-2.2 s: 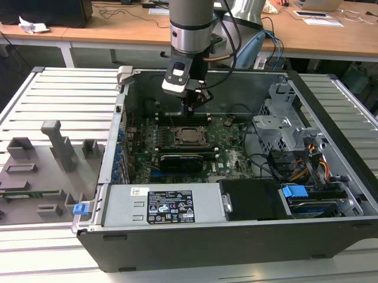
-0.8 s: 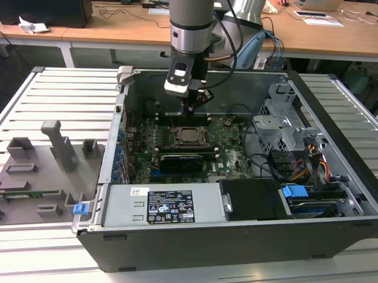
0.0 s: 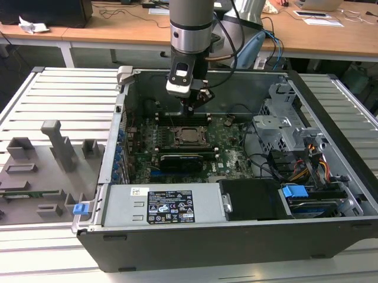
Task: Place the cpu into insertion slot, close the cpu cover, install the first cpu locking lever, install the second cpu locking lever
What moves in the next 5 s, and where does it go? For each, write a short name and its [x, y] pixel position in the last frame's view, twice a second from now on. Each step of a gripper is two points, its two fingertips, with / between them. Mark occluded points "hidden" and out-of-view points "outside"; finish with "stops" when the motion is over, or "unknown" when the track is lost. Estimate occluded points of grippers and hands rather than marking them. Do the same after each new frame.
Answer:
gripper: [188, 116]/[188, 116] [188, 116]/[188, 116] [188, 116]/[188, 116] [187, 116]/[187, 116] [187, 116]/[187, 116] [187, 116]/[187, 116] [186, 116]/[186, 116] [186, 116]/[186, 115] [185, 115]/[185, 115] [185, 115]/[185, 115] [180, 115]/[180, 115]

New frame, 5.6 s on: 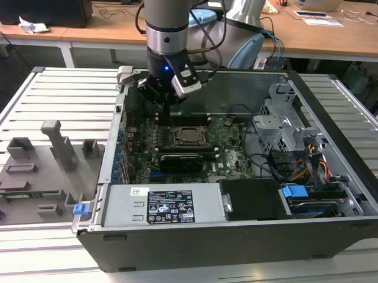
metal CPU locking lever: [171, 119] [171, 119] [171, 119] [171, 119] [175, 120] [179, 120] [183, 121] [187, 122] stops
gripper: [167, 116]/[167, 116] [163, 116]/[163, 116] [163, 114]/[162, 114] [163, 112]/[163, 112] [167, 112]/[167, 112] [172, 112]/[172, 112] [176, 113]/[176, 113] [178, 113]/[178, 113] stops

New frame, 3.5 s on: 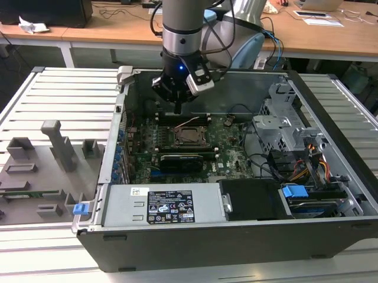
gripper: [178, 113]/[178, 113] [178, 113]/[177, 113] [178, 114]/[178, 114] [179, 114]/[179, 114] [179, 115]/[179, 115] [179, 115]/[179, 115] [179, 115]/[179, 115] [179, 116]/[179, 116] [180, 116]/[180, 116] [182, 117]/[181, 117] [184, 118]/[184, 118]

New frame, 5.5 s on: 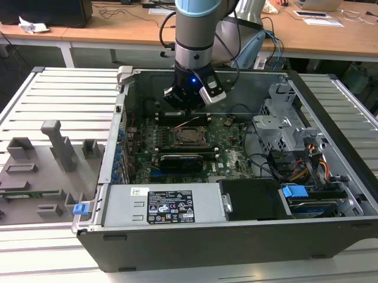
gripper: [187, 120]/[187, 120] [189, 120]/[189, 120] [191, 121]/[191, 121] [193, 122]/[192, 122] [194, 122]/[194, 122] [194, 123]/[194, 123] stops

